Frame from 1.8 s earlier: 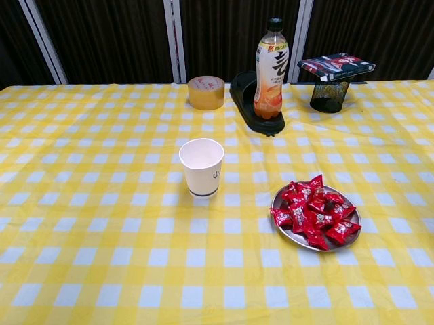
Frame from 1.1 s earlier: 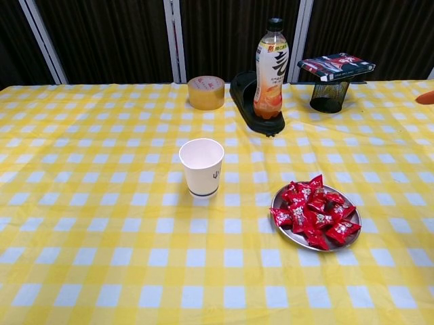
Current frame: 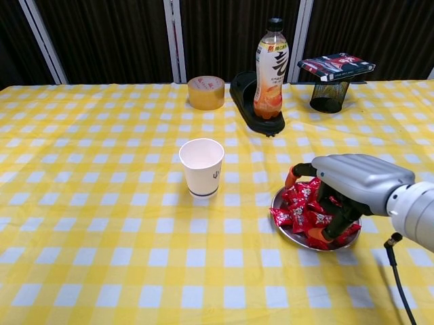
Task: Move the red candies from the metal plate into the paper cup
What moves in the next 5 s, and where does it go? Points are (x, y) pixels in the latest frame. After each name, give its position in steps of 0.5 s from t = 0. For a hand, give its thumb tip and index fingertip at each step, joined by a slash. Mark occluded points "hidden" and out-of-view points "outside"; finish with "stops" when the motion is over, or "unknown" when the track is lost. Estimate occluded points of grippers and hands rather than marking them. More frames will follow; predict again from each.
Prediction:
red wrapped candy: (299, 217) (300, 221) (300, 220) (293, 199) (252, 158) (212, 138) hidden hidden hidden hidden hidden
red wrapped candy: (320, 220) (321, 223) hidden (332, 219) stops
red wrapped candy: (296, 200) (300, 205) (304, 209) (307, 214) (307, 214) (307, 215) (307, 215) (307, 215) (307, 215) (307, 215) (307, 219)
robot hand: (309, 232)/(287, 186) (302, 239)/(287, 204) (298, 229)/(294, 218) (293, 202)/(288, 195) (250, 164)/(246, 157) (209, 144)/(207, 138) (194, 147)/(188, 138) (221, 155)/(210, 133) (273, 174)/(255, 136) (312, 213)/(292, 175) (325, 225)/(308, 192)

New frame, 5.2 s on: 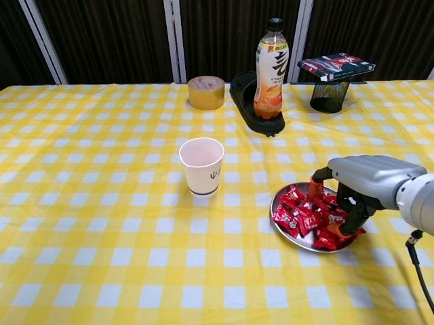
red wrapped candy: (308, 203) (313, 206) (312, 207) (294, 170) (250, 132) (203, 132) (191, 146) (191, 150) (197, 159) (203, 162) (204, 163)
red wrapped candy: (333, 217) (331, 215) (329, 211) (309, 169) (266, 131) (221, 133) (208, 146) (207, 148) (207, 148) (212, 146) (210, 144)
red wrapped candy: (334, 201) (338, 206) (347, 217) (351, 221) stops
red wrapped candy: (341, 212) (341, 219) (338, 229) (337, 234) stops
red wrapped candy: (307, 222) (306, 229) (303, 231) stops
robot hand: (328, 227)/(313, 197) (326, 226)/(316, 204) (319, 218)/(312, 202) (297, 177)/(293, 164) (254, 139)/(252, 127) (208, 140)/(206, 127) (195, 153)/(194, 141) (194, 155)/(193, 143) (192, 154)/(189, 143) (197, 152)/(188, 125) (196, 150)/(184, 112)

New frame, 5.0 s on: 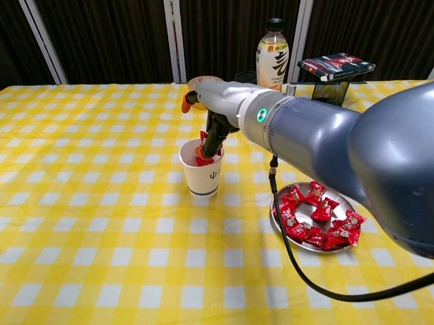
red wrapped candy: (323, 240) (323, 240) (323, 240) (323, 240) (323, 240) (323, 240) (325, 237) (332, 234) (328, 225) (320, 226) (310, 206)
red wrapped candy: (346, 236) (346, 236) (346, 236) (346, 236) (346, 236) (346, 236) (344, 230) (347, 228) (344, 225) hidden (349, 223)
red wrapped candy: (351, 221) (351, 221) hidden (351, 221) (351, 221) hidden (351, 214) hidden (335, 202) stops
red wrapped candy: (337, 234) (337, 234) (337, 234) (337, 234) (337, 234) (337, 234) (337, 223) (335, 220) (332, 217) (329, 217) (328, 218)
red wrapped candy: (325, 209) (325, 209) (325, 209) (325, 209) (325, 209) (323, 211) (323, 210) (328, 209) (311, 199) stops
robot hand: (196, 150)/(184, 112) (186, 150)/(174, 107) (185, 146)/(173, 93) (219, 148)/(200, 89) (316, 212)/(286, 165) (316, 242)/(287, 195) (335, 242)/(310, 202) (338, 242)/(321, 213) (332, 225)/(323, 217) (327, 223)/(317, 219) (317, 202)/(305, 199)

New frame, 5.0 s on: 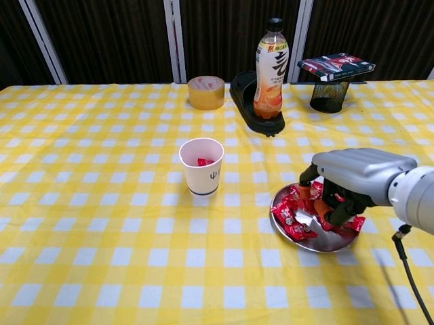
red wrapped candy: (310, 206) (255, 146) (206, 137) (195, 159) (193, 165) stops
red wrapped candy: (335, 201) (335, 201) (335, 201) (335, 201) (335, 201) (335, 201) (335, 201) (335, 201) (335, 201) (339, 206) (340, 210)
red wrapped candy: (328, 218) (328, 218) (328, 218) (328, 218) (328, 218) (328, 218) (327, 218) (327, 218) (326, 218) (324, 219) (320, 220)
robot hand: (317, 202)/(305, 199) (262, 142)/(253, 139) (212, 133)/(206, 132) (203, 140)/(195, 134) (220, 148)/(208, 134) (281, 181)/(264, 150) (318, 207)/(301, 173) (334, 224)/(318, 192) (337, 229)/(323, 197) (339, 227)/(330, 205) (336, 220)/(334, 213)

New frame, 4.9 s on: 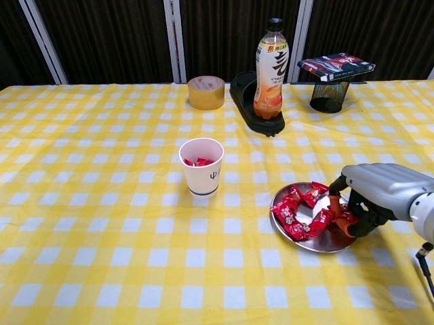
red wrapped candy: (347, 217) (340, 217) (319, 186) (275, 144) (229, 144) (212, 150) (205, 157) stops
red wrapped candy: (341, 210) (335, 213) (327, 214) stops
red wrapped candy: (321, 221) (315, 219) (310, 221) stops
robot hand: (337, 221)/(336, 213) (330, 217)/(328, 212) (309, 186)/(308, 181) (267, 145)/(267, 141) (222, 145)/(221, 141) (204, 149)/(203, 146) (201, 147)/(193, 133) (240, 162)/(229, 138) (298, 197)/(286, 170) (327, 214)/(316, 193) (326, 218)/(318, 198)

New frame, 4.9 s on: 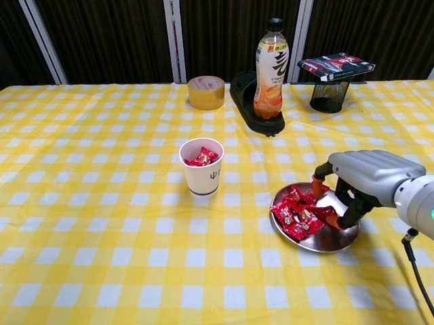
red wrapped candy: (324, 213) (328, 211) (329, 210) (314, 176) (274, 141) (236, 138) (212, 148) stops
robot hand: (326, 218)/(317, 197) (328, 217)/(321, 202) (328, 215)/(324, 204) (314, 182)/(310, 171) (275, 147)/(271, 136) (236, 144)/(233, 133) (212, 151)/(209, 142) (207, 149)/(201, 138) (235, 152)/(226, 137) (281, 189)/(268, 164) (310, 225)/(293, 192)

